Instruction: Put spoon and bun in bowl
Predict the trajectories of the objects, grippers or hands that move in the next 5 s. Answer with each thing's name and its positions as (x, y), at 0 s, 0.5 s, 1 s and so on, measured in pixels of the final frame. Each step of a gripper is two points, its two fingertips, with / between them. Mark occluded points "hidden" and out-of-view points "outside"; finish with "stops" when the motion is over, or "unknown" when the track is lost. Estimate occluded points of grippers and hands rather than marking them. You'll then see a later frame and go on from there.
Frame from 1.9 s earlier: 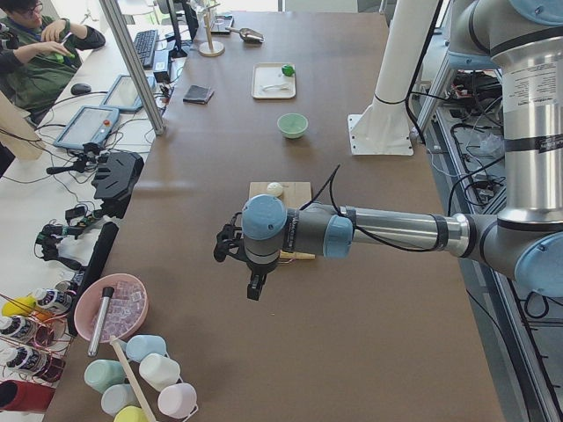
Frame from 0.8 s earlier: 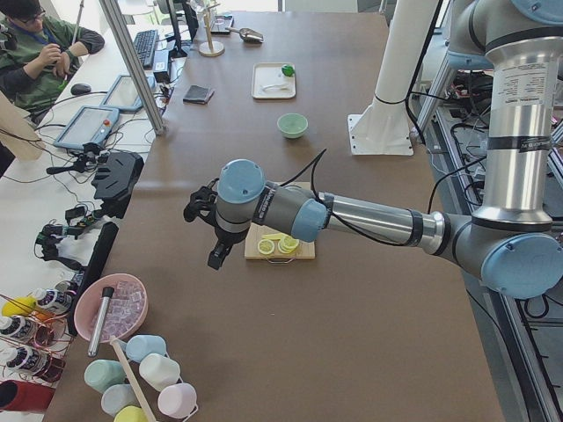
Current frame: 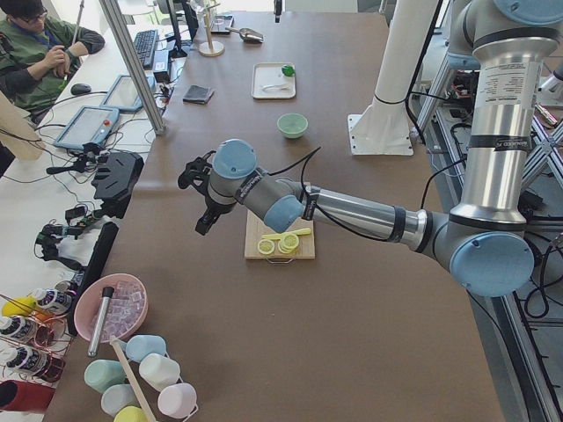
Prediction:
white spoon: (277, 87) (277, 87) (277, 87) (277, 87) (277, 87) (276, 87) (274, 88) (277, 96) (286, 110) (292, 122) (290, 122)
robot's left gripper: (205, 231)/(224, 207) (211, 222)/(230, 200) stops
robot's right gripper: (276, 23)/(275, 16) (276, 57)/(275, 48) (278, 83)/(277, 73) (276, 89)/(275, 82) (273, 90)/(272, 85) (270, 90)/(270, 87) (267, 89)/(268, 88) (265, 95)/(267, 93) (277, 108)/(279, 107) (283, 113)/(287, 110) (275, 103)/(286, 96)

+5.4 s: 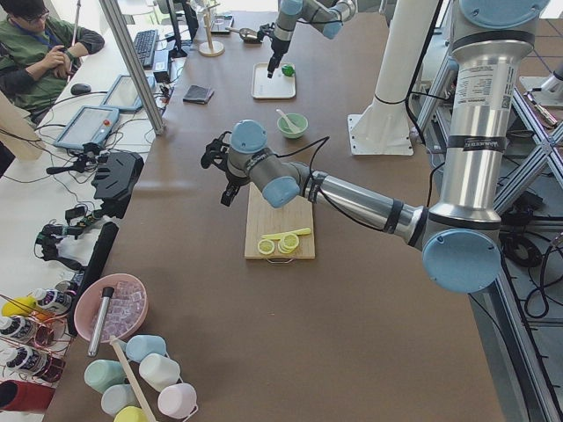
white bun: hidden hidden (275, 189) (275, 187) (276, 186) (277, 171) (278, 137) (283, 130) (289, 130) stops
robot's left gripper: (228, 202)/(242, 180) (247, 195)/(257, 175) (258, 193)/(267, 176) (264, 194)/(273, 179) (268, 195)/(275, 183) (270, 175)/(272, 172) (273, 137)/(274, 134) (293, 118)/(294, 114) (292, 121)/(298, 107) (273, 131)/(281, 115) (233, 166)/(247, 150)
robot's right gripper: (268, 78)/(274, 68) (269, 47)/(269, 38) (276, 29)/(273, 20) (278, 27)/(275, 18) (278, 27)/(275, 18) (278, 27)/(275, 18) (278, 27)/(275, 18) (278, 27)/(275, 18) (278, 27)/(276, 18) (284, 21)/(282, 12) (295, 7)/outside

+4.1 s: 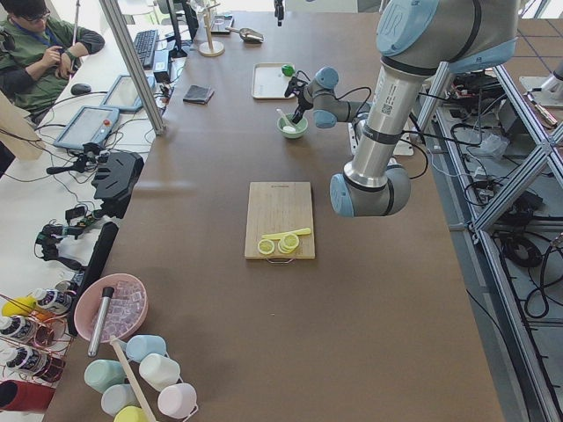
robot's left gripper: (291, 121)/(298, 106) (268, 134)/(277, 118) (228, 172)/(243, 155) (204, 239)/(226, 218) (223, 322)/(243, 292) (225, 332)/(243, 301) stops
robot's right gripper: (279, 27)/(276, 18) (285, 19)/(284, 10) (296, 7)/outside (300, 5)/outside (300, 6)/outside (300, 6)/outside (300, 8)/outside (301, 10)/(300, 2) stops

